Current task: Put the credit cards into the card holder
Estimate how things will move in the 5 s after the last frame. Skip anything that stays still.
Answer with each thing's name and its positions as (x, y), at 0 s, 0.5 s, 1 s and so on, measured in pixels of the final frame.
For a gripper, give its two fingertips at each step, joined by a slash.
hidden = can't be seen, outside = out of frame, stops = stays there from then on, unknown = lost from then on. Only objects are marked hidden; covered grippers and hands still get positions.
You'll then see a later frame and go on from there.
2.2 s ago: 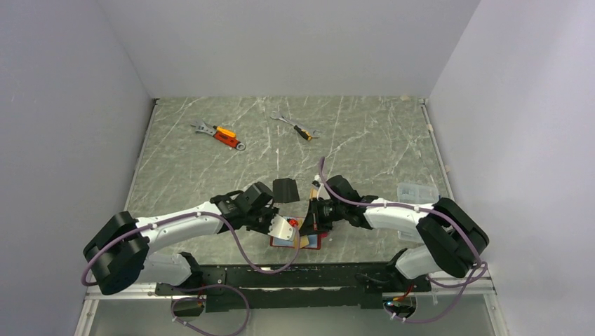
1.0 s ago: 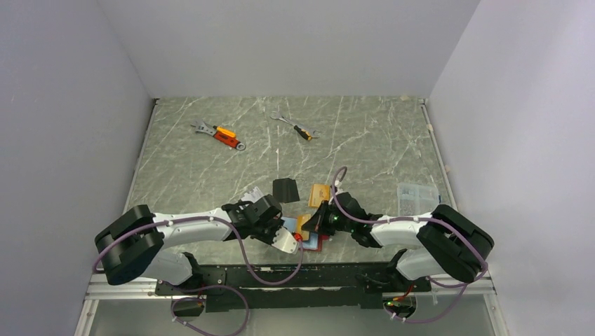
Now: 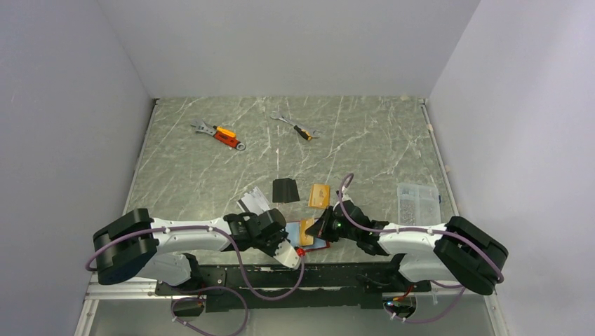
red card holder: (304, 236) (304, 236) (304, 236) (305, 236) (308, 238) (312, 240) (315, 240) stops
robot's left gripper: (276, 239)/(276, 239) (276, 239)/(276, 239) (276, 239)/(276, 239) (276, 239)/(276, 239) (276, 237)/(276, 237) (273, 236)/(273, 236) (284, 234)/(284, 234) (291, 240)/(291, 240) (294, 236)/(294, 236) stops
robot's right gripper: (306, 231)/(307, 231) (303, 233)/(304, 233) (305, 236)/(306, 236) (300, 236)/(301, 236) (301, 238)/(305, 239) (303, 237)/(314, 239) (304, 237)/(315, 240) (304, 235)/(316, 240) (308, 238)/(319, 243) (314, 239)/(325, 243) (309, 237)/(320, 241)

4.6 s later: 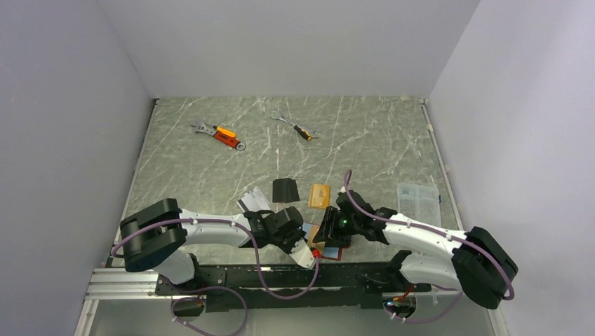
gold credit card: (316, 239) (312, 237) (308, 237) (304, 236) (302, 236) stops
robot's left gripper: (294, 234)/(294, 234) (294, 234)/(294, 234) (289, 234)/(289, 234) (286, 235)/(286, 235) (285, 236)/(285, 236) (271, 217)/(271, 219) (237, 202)/(237, 202) (240, 203)/(240, 203) (240, 208)/(240, 208) (240, 206)/(240, 206) (241, 202)/(241, 202)
robot's right gripper: (314, 239)/(325, 244) (306, 238)/(317, 241) (305, 235)/(315, 239) (302, 235)/(311, 238) (305, 237)/(314, 240) (305, 225)/(314, 228) (281, 200)/(290, 202) (262, 198)/(269, 199) (256, 200)/(263, 201) stops

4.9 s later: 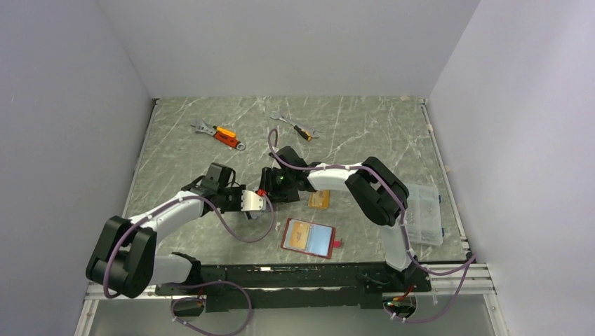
silver card with black stripe: (255, 207) hidden hidden hidden (259, 207) (285, 219) (311, 231) (318, 235) (315, 232) (327, 240) (333, 246)
robot's left gripper: (241, 202)/(241, 202) (244, 204)/(244, 204) (242, 206)/(242, 206) (244, 208)/(244, 208) (243, 205)/(243, 205) (248, 188)/(248, 192) (249, 194)/(249, 197) (251, 199)/(251, 202) (250, 202)/(250, 204) (269, 221)/(268, 224) (282, 237)/(281, 239)
robot's right gripper: (254, 202)/(262, 203) (253, 201)/(260, 202) (253, 203)/(260, 204) (255, 207)/(258, 208) (257, 208)/(257, 208) (279, 206)/(279, 206) (322, 224)/(323, 224) (318, 239)/(318, 239) (316, 239)/(320, 237) (324, 238)/(324, 238) (333, 246)/(334, 246)

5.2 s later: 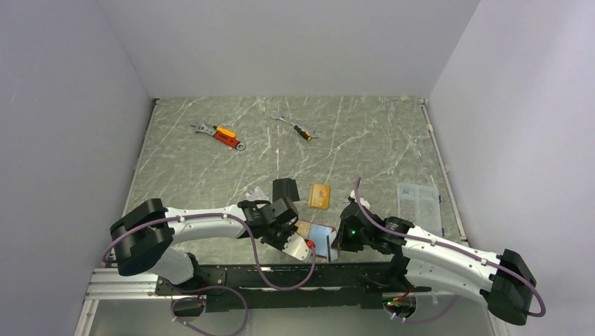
red card holder: (311, 239) (311, 239) (310, 239) (308, 239) (305, 239) (305, 239) (304, 239) (302, 239) (301, 239) stops
silver card with black stripe: (333, 247) (332, 247) (330, 247) (326, 246) (324, 243) hidden hidden hidden (320, 237) (311, 236) (312, 237)
robot's left gripper: (283, 238)/(282, 239) (283, 238)/(283, 239) (282, 238)/(282, 238) (284, 235)/(284, 235) (300, 238)/(300, 238) (307, 240)/(307, 240) (306, 243)/(306, 243) (304, 240)/(304, 240) (302, 233)/(302, 233) (280, 217)/(280, 218) (278, 225)/(277, 225)
robot's right gripper: (333, 245)/(333, 245) (334, 244)/(335, 244) (330, 246)/(330, 246) (327, 243)/(328, 243) (322, 244)/(322, 244) (320, 244)/(321, 244) (322, 242)/(323, 242) (323, 243)/(324, 243) (317, 241)/(318, 241) (305, 239)/(305, 239) (306, 231)/(306, 231)

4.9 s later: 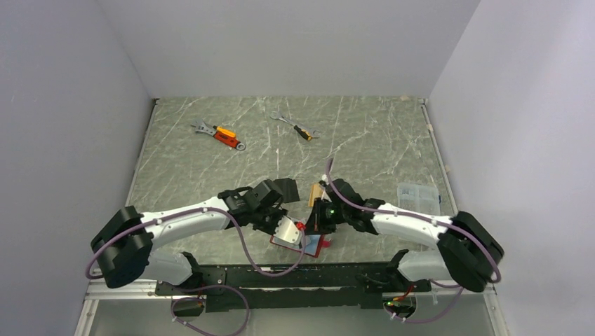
red card holder: (297, 237) (298, 236) (299, 237) (302, 239) (303, 239) (304, 240) (305, 242) stops
silver card with black stripe: (311, 234) (317, 245) (318, 242) (317, 230) (309, 229) (307, 230) (309, 232) (311, 233) (311, 234) (315, 240) (314, 244)
robot's left gripper: (277, 223)/(277, 224) (276, 229)/(276, 229) (279, 236)/(279, 236) (276, 243)/(276, 243) (273, 245)/(273, 245) (276, 245)/(276, 245) (278, 245)/(278, 245) stops
robot's right gripper: (302, 232)/(303, 232) (319, 245)/(319, 245) (321, 241)/(321, 241) (319, 231)/(319, 231) (308, 227)/(309, 227) (307, 229)/(307, 229) (308, 231)/(308, 231) (310, 232)/(310, 232) (312, 233)/(312, 233) (315, 239)/(315, 239) (314, 244)/(315, 244)

